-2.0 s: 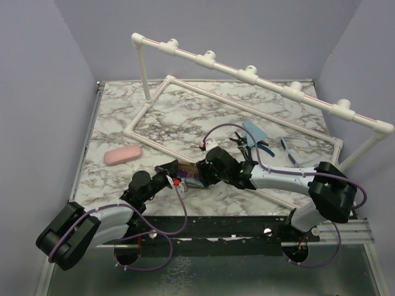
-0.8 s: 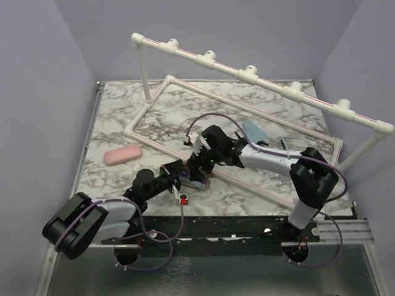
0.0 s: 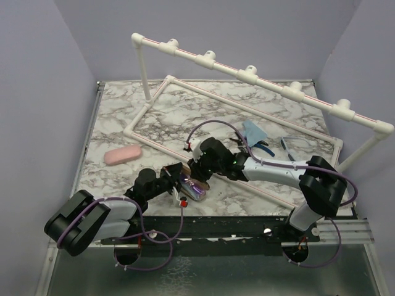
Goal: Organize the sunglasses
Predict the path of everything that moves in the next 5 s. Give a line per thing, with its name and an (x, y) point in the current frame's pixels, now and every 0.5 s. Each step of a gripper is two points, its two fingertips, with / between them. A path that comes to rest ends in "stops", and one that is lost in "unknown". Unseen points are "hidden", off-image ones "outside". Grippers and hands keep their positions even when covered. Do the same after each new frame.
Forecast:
plaid glasses case: (193, 184) (191, 186) (192, 184) (196, 182) (200, 180) (202, 179) (203, 178) stops
purple sunglasses: (192, 186) (189, 186) (190, 186) (194, 183) (199, 182) (201, 180) (202, 179) (204, 177) stops
robot's left gripper: (182, 165)/(182, 165) (181, 165)/(181, 165) (180, 164)/(180, 166) (176, 162)/(176, 166) (171, 158)/(174, 169) (175, 169)/(175, 174) (178, 173)/(178, 176) (178, 166)/(180, 173) (170, 154)/(179, 160) (173, 167)/(184, 165) (176, 168)/(185, 165)
robot's right gripper: (191, 177)/(194, 173) (191, 175)/(192, 174) (193, 173)/(194, 171) (197, 171)/(198, 170) (204, 170)/(205, 169) (209, 169)/(210, 168) (211, 167)/(211, 167) stops

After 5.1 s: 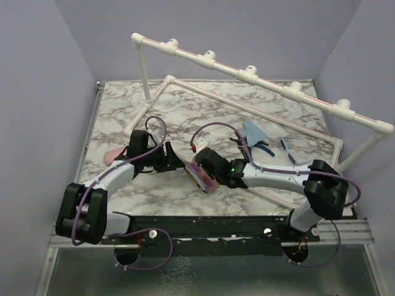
plaid glasses case: (202, 176) (200, 178) (197, 180) (195, 182) (194, 182) (193, 181) (191, 181) (191, 181) (191, 181) (193, 181) (199, 181)
purple sunglasses: (201, 175) (200, 177) (196, 180) (194, 182) hidden hidden hidden hidden hidden hidden hidden
robot's left gripper: (177, 167)/(184, 165) (182, 171)/(185, 170) (181, 173)/(183, 172) (179, 175)/(180, 174) (180, 174)/(181, 173) (180, 173)/(181, 173) (179, 173)/(180, 173) (179, 172)/(180, 172) (179, 172)/(180, 171) (177, 169)/(179, 169) (169, 159)/(171, 158)
robot's right gripper: (212, 165)/(212, 164) (208, 165)/(208, 165) (205, 166)/(205, 166) (192, 172)/(194, 171) (184, 181)/(188, 178) (192, 177)/(194, 175) (188, 180)/(188, 180) (184, 185)/(200, 173) (184, 190)/(200, 178) (189, 186)/(200, 179) (194, 192)/(209, 179)

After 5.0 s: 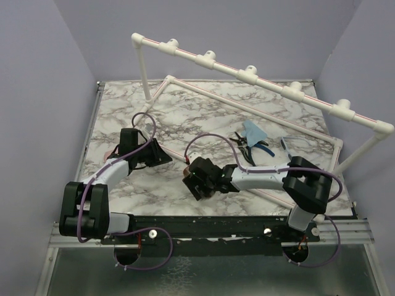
plaid glasses case: (199, 181) (201, 183) (199, 182) (200, 182) (201, 183) (202, 173) (211, 128) (208, 126) stops
robot's left gripper: (169, 159)/(171, 158) (169, 160)/(171, 159) (169, 160)/(171, 159) (169, 160)/(171, 159) (163, 161)/(177, 157) (162, 160)/(176, 157) (160, 159)/(174, 156) (159, 159)/(173, 156) (139, 109)/(156, 121) (109, 137)/(115, 156) (121, 142)/(123, 160)
robot's right gripper: (194, 192)/(209, 179) (189, 183)/(203, 167) (194, 182)/(197, 178) (187, 183)/(201, 167) (192, 186)/(205, 169) (195, 186)/(203, 175) (208, 126)/(217, 116) (204, 133)/(209, 122) (202, 129)/(211, 113) (199, 148)/(208, 129) (209, 166)/(217, 146)

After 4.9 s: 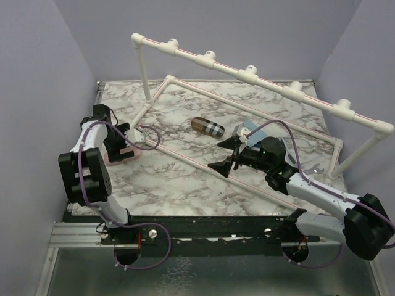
pink glasses case: (122, 155) (122, 155) (124, 153) (154, 138) (187, 128) (176, 145) (177, 148) (179, 149) (180, 151) stops
robot's left gripper: (119, 141)/(121, 160) (125, 144)/(127, 159) (126, 151)/(129, 162) (161, 121)/(167, 133) (186, 119)/(192, 129) (174, 136)/(179, 152) (176, 139)/(180, 155) (178, 145)/(181, 161) (178, 144)/(181, 161) (171, 136)/(178, 154) (163, 127)/(173, 144)
robot's right gripper: (208, 164)/(217, 145) (208, 164)/(217, 145) (210, 162)/(219, 143) (210, 160)/(218, 139) (192, 170)/(194, 144) (184, 169)/(183, 142) (175, 172)/(173, 147) (174, 167)/(172, 150) (176, 169)/(174, 152) (180, 166)/(180, 149) (184, 167)/(184, 150)

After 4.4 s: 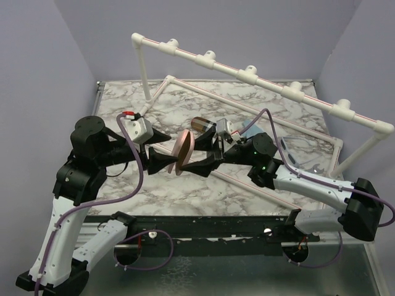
pink glasses case: (181, 152) (180, 153) (179, 155) (178, 156) (173, 158) (159, 159) hidden hidden hidden (144, 170) (145, 167)
robot's left gripper: (171, 137)/(178, 155) (164, 129)/(173, 144) (162, 125)/(171, 139) (169, 143)/(171, 145) (168, 144)/(168, 144) (149, 148)/(149, 148) (140, 162)/(140, 162) (146, 159)/(146, 159) (147, 159)/(147, 159) (147, 157)/(147, 164) (146, 157)/(147, 168)
robot's right gripper: (180, 167)/(180, 150) (183, 165)/(184, 149) (183, 173)/(183, 157) (182, 174)/(182, 158) (180, 174)/(180, 158) (193, 170)/(203, 151) (215, 156)/(233, 147) (226, 150)/(245, 144) (228, 151)/(247, 146) (228, 151)/(247, 146) (233, 150)/(253, 145)

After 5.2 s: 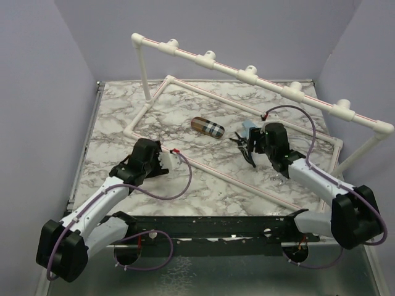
light blue cleaning cloth: (254, 133) (254, 133) (254, 133) (254, 133) (249, 136) (227, 155) (198, 183) (196, 186) stops
robot's left gripper: (146, 147)/(151, 164) (143, 147)/(159, 164) (144, 151)/(160, 168) (145, 150)/(160, 167) (146, 149)/(161, 166) (150, 150)/(164, 167) (154, 155)/(163, 175) (155, 159)/(162, 179) (157, 177)/(159, 197) (169, 182)/(169, 200) (175, 184)/(174, 201)
robot's right gripper: (249, 141)/(263, 140) (255, 132)/(264, 133) (251, 135)/(260, 135) (256, 137)/(256, 137) (258, 128)/(258, 128) (222, 140)/(222, 140) (193, 189)/(194, 189) (198, 172)/(205, 170) (207, 187)/(216, 183) (206, 188)/(212, 185) (204, 188)/(205, 188)

